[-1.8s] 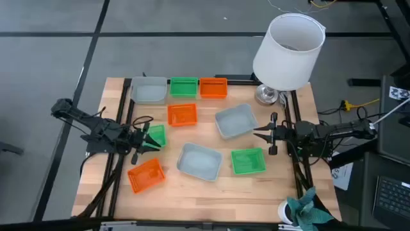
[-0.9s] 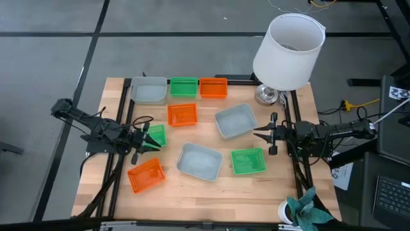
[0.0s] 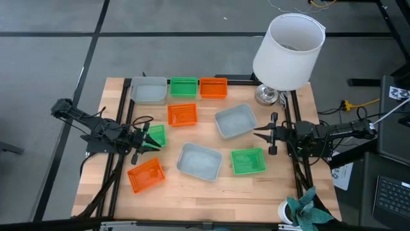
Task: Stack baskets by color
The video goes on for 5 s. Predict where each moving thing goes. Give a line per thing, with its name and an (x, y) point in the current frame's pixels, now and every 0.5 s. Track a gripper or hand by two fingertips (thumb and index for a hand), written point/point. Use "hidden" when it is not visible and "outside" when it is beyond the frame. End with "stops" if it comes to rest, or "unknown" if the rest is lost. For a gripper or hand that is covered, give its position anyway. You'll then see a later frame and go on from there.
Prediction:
robot's left gripper: (161, 147)/(160, 150) (161, 147)/(160, 150) (159, 143)/(159, 146) (157, 137)/(157, 141) (158, 123)/(159, 127) (157, 111)/(158, 114) (159, 110)/(160, 114) (165, 107)/(166, 110) (183, 112)/(183, 115) (187, 113)/(188, 118) (186, 123)/(186, 128)
robot's right gripper: (253, 133)/(254, 130) (254, 139)/(254, 135) (255, 138)/(255, 135) (260, 134)/(259, 130) (272, 122)/(272, 117) (270, 109)/(271, 105) (244, 108)/(246, 105) (237, 114)/(239, 110) stops

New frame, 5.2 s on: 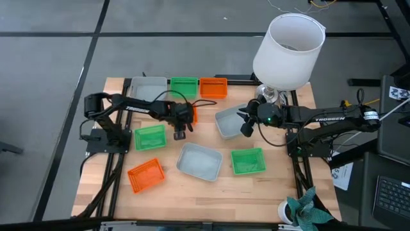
orange plastic basket: (182, 115) (197, 88) (208, 78) (211, 80) (213, 82) (215, 84) (215, 86) (214, 87) (213, 88) stops
hand on the left: outside outside (181, 222)/(188, 211) (185, 222)/(192, 211) (189, 222)/(195, 211) (191, 222)/(197, 211) (193, 223)/(197, 210) (193, 224)/(196, 210) (194, 227)/(196, 214) (195, 228)/(198, 218) outside
robot's left gripper: (185, 123)/(185, 127) (197, 97)/(197, 97) (210, 86)/(210, 86) (215, 90)/(215, 90) (215, 88)/(215, 88) (215, 85)/(215, 88) (214, 86)/(214, 89) (214, 83)/(214, 86) (211, 87)/(211, 89) (210, 87)/(210, 90) (191, 102)/(192, 105)
robot's right gripper: (237, 113)/(239, 110) (237, 113)/(239, 110) (242, 116)/(243, 113) (248, 119)/(250, 117) stops

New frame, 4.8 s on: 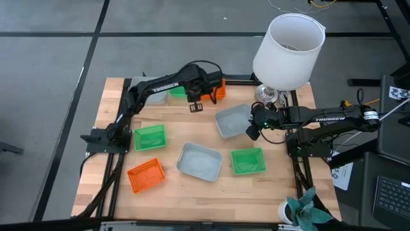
grey plastic basket: (236, 121) (236, 121) (236, 121) (236, 121) (236, 121) (236, 121) (236, 121) (229, 122) (206, 121) (193, 120) (193, 119)
robot's left gripper: (191, 95)/(191, 98) (198, 105)/(198, 107) (204, 100)/(205, 102) (208, 97)/(208, 99) (212, 94)/(212, 97) (212, 99)/(212, 101) (196, 107)/(196, 109) (230, 121)/(229, 123) (187, 113)/(187, 115) (175, 105)/(175, 106) (147, 105)/(148, 106)
robot's right gripper: (249, 121)/(251, 118) (249, 121)/(251, 118) (249, 121)/(251, 118) (249, 121)/(251, 118) (249, 121)/(251, 118) (249, 121)/(251, 118) (244, 117)/(246, 114) (257, 127)/(260, 125) (258, 127)/(261, 125) (256, 125)/(259, 123) (241, 144)/(241, 141)

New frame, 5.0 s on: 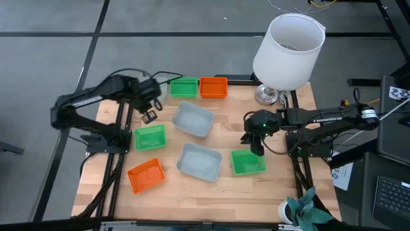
green plastic basket: (248, 161) (248, 161) (248, 161) (240, 144) (214, 92) (193, 62) (188, 74) (186, 83) (183, 89) stops
hand on the right: outside outside outside outside outside (218, 220)/(222, 212) (205, 205)/(208, 196) (200, 206)/(203, 196) (197, 210)/(199, 201) outside outside
robot's left gripper: (147, 105)/(148, 106) (145, 112)/(146, 113) (149, 110)/(149, 112) (149, 110)/(150, 112) (148, 112)/(148, 113) (154, 119)/(155, 120) (155, 120)/(156, 121) (155, 119)/(156, 121) (155, 119)/(155, 121) (155, 119)/(155, 121) (165, 110)/(166, 111)
robot's right gripper: (241, 144)/(241, 141) (241, 153)/(241, 149) (242, 156)/(242, 151) (237, 139)/(237, 139) (212, 68)/(212, 68) (185, 45)/(185, 45) (186, 66)/(186, 66) (185, 72)/(185, 71) (182, 77)/(183, 73) (200, 96)/(201, 92) (206, 94)/(207, 91)

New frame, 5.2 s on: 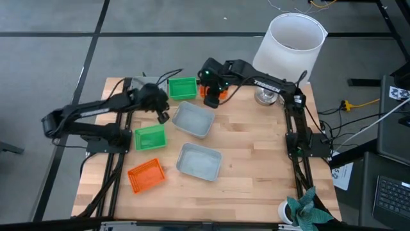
grey plastic basket: (193, 119) (193, 119) (193, 119) (193, 119) (193, 119) (193, 119) (193, 119) (190, 111) (152, 89) (151, 87) (149, 85)
robot's left gripper: (169, 104)/(169, 105) (175, 101)/(175, 101) (177, 96)/(177, 96) (175, 93)/(175, 93) (181, 113)/(181, 115) (185, 123)/(184, 128) (185, 128)/(184, 132) (183, 124)/(183, 124) (148, 102)/(148, 102) (141, 97)/(141, 97) (144, 95)/(144, 96)
robot's right gripper: (208, 96)/(210, 93) (224, 100)/(224, 96) (239, 89)/(242, 86) (237, 99)/(238, 95) (249, 90)/(251, 86) (268, 105)/(270, 101) (261, 117)/(264, 114) stops

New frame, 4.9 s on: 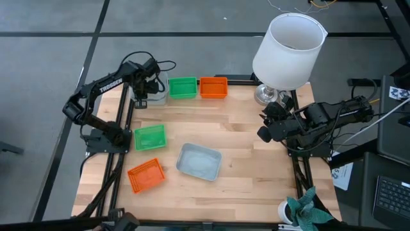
grey plastic basket: (199, 162) (199, 162) (199, 162) (199, 162) (199, 162) (199, 162) (199, 162) (199, 162) (199, 162) (199, 162) (194, 136)
robot's left gripper: (143, 96)/(143, 97) (145, 92)/(146, 96) (134, 81)/(135, 85) (132, 82)/(134, 86) (138, 83)/(140, 86) (125, 81)/(128, 84) (130, 84)/(132, 87) (162, 100)/(163, 103) (189, 129)/(188, 133) (192, 142)/(192, 146) (188, 129)/(188, 129)
robot's right gripper: (260, 115)/(263, 112) (260, 115)/(263, 112) (260, 115)/(263, 112) (260, 115)/(263, 112) (260, 115)/(263, 112) (260, 115)/(263, 112) (260, 115)/(262, 112) (260, 115)/(262, 112) (263, 102)/(266, 99) (261, 105)/(264, 102) (261, 106)/(264, 103)

